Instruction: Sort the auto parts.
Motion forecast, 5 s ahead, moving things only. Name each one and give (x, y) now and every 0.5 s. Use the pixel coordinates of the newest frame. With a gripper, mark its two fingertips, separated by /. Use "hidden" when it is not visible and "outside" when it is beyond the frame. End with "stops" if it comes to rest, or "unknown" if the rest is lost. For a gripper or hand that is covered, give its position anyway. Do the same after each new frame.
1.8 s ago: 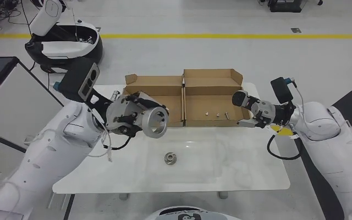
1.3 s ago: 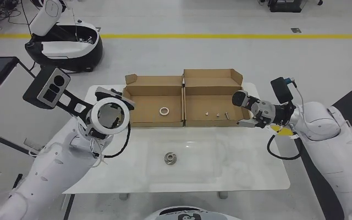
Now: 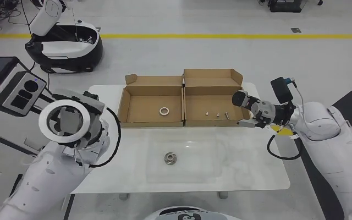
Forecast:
white ring: (64, 121) (73, 118) (82, 114) (91, 111) (122, 101) (154, 91) (185, 81) (175, 87) (162, 94) (155, 102) (151, 109)
robot's left gripper: (76, 101)/(75, 103) (130, 107)/(130, 108) (102, 94)/(101, 95) (102, 94)/(101, 95) (153, 77)/(153, 78) (175, 79)/(175, 80) (182, 77)/(182, 77) (173, 82)/(173, 83) (160, 90)/(160, 91) (153, 100)/(153, 100) (150, 106)/(150, 107)

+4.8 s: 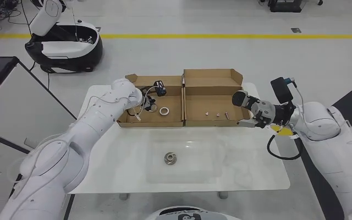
robot's left gripper: (151, 104)/(152, 105) (148, 106)/(151, 112) (148, 91)/(154, 104) (160, 83)/(165, 110) (169, 95)/(174, 128) (170, 94)/(176, 127) (173, 106)/(176, 141) (175, 124)/(177, 160) (175, 139)/(173, 170) (173, 146)/(171, 167) (170, 150)/(170, 165)

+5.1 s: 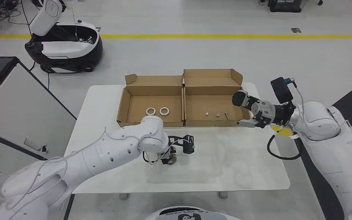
metal flange: (171, 158) (171, 158) (171, 158) (171, 157) (174, 153) (176, 144) (175, 132) (166, 125) (155, 121) (138, 118) (111, 118)
robot's left gripper: (170, 150)/(169, 165) (170, 150)/(169, 164) (169, 151)/(169, 164) (169, 151)/(169, 164) (172, 150)/(172, 154) (176, 141)/(176, 145) (172, 129)/(173, 133) (171, 123)/(171, 128) (164, 116)/(162, 123) (141, 109)/(136, 118) (140, 109)/(134, 118)

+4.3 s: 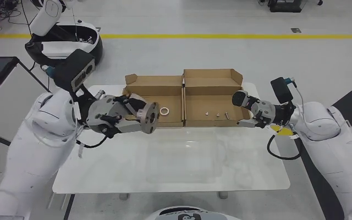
metal flange: (149, 118) (122, 118) (96, 118) (81, 118) (83, 117) (80, 115) (78, 114) (75, 115) (73, 112) (92, 111) (129, 86)
robot's left gripper: (152, 112)/(147, 121) (140, 109)/(135, 118) (128, 119)/(119, 129) (60, 107)/(44, 118) (104, 114)/(94, 124) (70, 110)/(58, 120) (73, 108)/(62, 118) (92, 110)/(84, 120) (80, 107)/(70, 116) (87, 108)/(77, 117) (134, 86)/(131, 91)

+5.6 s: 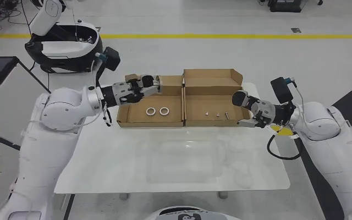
metal flange: (158, 84) (156, 83) (153, 82) (142, 91) (137, 102) (136, 107) (137, 108) (138, 109) (139, 110) (139, 113) (139, 114)
robot's left gripper: (156, 84)/(158, 87) (161, 80)/(164, 82) (153, 80)/(156, 82) (139, 90)/(142, 92) (134, 102)/(137, 104) (135, 107)/(137, 109) (137, 108)/(139, 110) (137, 108)/(139, 110) (137, 108)/(139, 110) (137, 111)/(139, 113) (130, 104)/(144, 119)

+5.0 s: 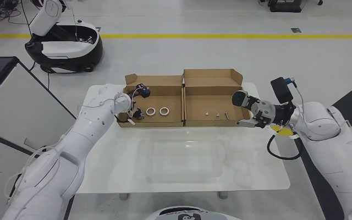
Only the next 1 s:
robot's left gripper: (130, 104)/(144, 119) (139, 94)/(153, 116) (140, 102)/(148, 132)

